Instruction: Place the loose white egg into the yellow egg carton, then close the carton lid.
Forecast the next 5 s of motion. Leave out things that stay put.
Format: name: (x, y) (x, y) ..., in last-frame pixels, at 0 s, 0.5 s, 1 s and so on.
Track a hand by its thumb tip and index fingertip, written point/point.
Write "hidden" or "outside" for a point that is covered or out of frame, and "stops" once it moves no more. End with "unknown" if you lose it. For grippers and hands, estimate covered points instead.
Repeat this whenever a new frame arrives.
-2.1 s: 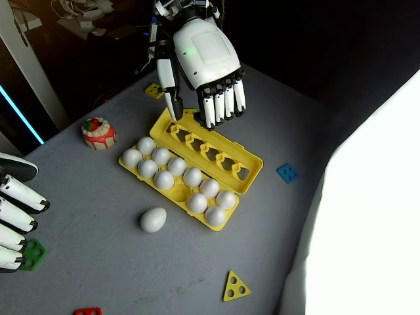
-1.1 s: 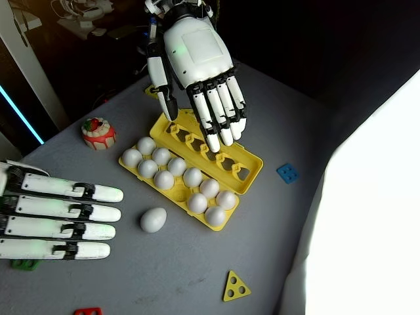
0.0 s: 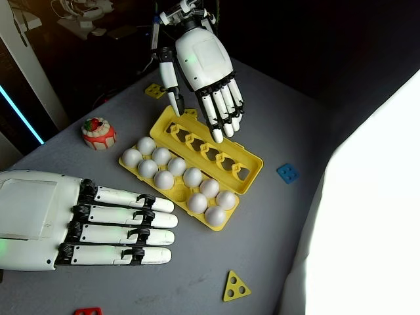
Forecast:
white egg: hidden hidden hidden hidden hidden hidden (153, 220) (154, 219) (155, 218) (166, 207) (175, 184)
left robot hand: (106, 200)/(173, 207) (117, 204)/(177, 212) (128, 208)/(181, 218) (138, 211)/(185, 222) (143, 211)/(185, 223) (145, 210)/(186, 225) (146, 209)/(186, 227) (148, 208)/(180, 227) (150, 207)/(173, 227) (161, 196)/(183, 217) (169, 175)/(192, 194)
right robot hand: (180, 116)/(219, 142) (181, 115)/(220, 141) (182, 114)/(221, 141) (184, 113)/(223, 139) (189, 113)/(230, 138) (192, 112)/(233, 137) (193, 112)/(235, 136) (193, 112)/(235, 136) (195, 111)/(237, 135) (198, 111)/(242, 134) (203, 109)/(247, 132)

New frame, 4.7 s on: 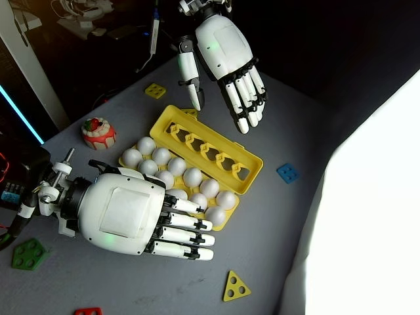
white egg: (174, 199) (175, 174) (177, 164) (178, 167) (180, 175) (180, 180) (180, 189) hidden (180, 191) stops
left robot hand: (168, 189)/(192, 210) (170, 165)/(192, 183) (172, 156)/(193, 173) (173, 158)/(194, 177) (175, 167)/(196, 184) (175, 172)/(195, 190) (176, 170)/(203, 192) (172, 157)/(219, 190) (137, 174)/(193, 214) (95, 198)/(154, 245) (71, 210)/(132, 261)
right robot hand: (199, 110)/(244, 133) (205, 109)/(249, 131) (207, 108)/(251, 130) (207, 109)/(251, 131) (206, 109)/(250, 131) (207, 109)/(253, 130) (206, 108)/(252, 130) (207, 108)/(251, 130) (211, 107)/(252, 127) (213, 112)/(244, 129) (213, 120)/(236, 135)

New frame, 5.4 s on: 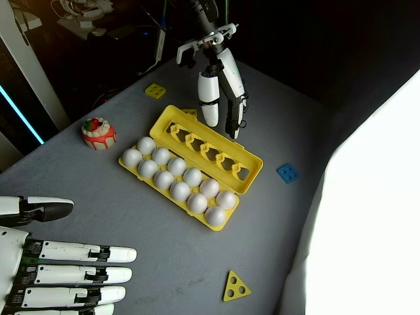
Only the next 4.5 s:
white egg: (180, 191) (180, 191) (180, 191) (174, 196) (169, 201) (166, 203) hidden hidden hidden hidden
yellow egg carton: (191, 168) (191, 168) (191, 168) (187, 172) (183, 177) (176, 186) (170, 192) stops
left robot hand: (73, 205)/(136, 255) (74, 204)/(138, 254) (72, 205)/(136, 258) (73, 203)/(137, 256) (73, 202)/(138, 256) (72, 202)/(137, 258) (72, 202)/(136, 259) (72, 201)/(136, 259) (72, 199)/(119, 255) (73, 196)/(95, 251)
right robot hand: (213, 126)/(234, 138) (209, 131)/(228, 142) (207, 132)/(224, 139) (201, 135)/(220, 143) (193, 136)/(218, 152) (154, 137)/(183, 162) (115, 144)/(144, 171) (122, 144)/(153, 170) (150, 134)/(179, 156) (172, 125)/(197, 140)

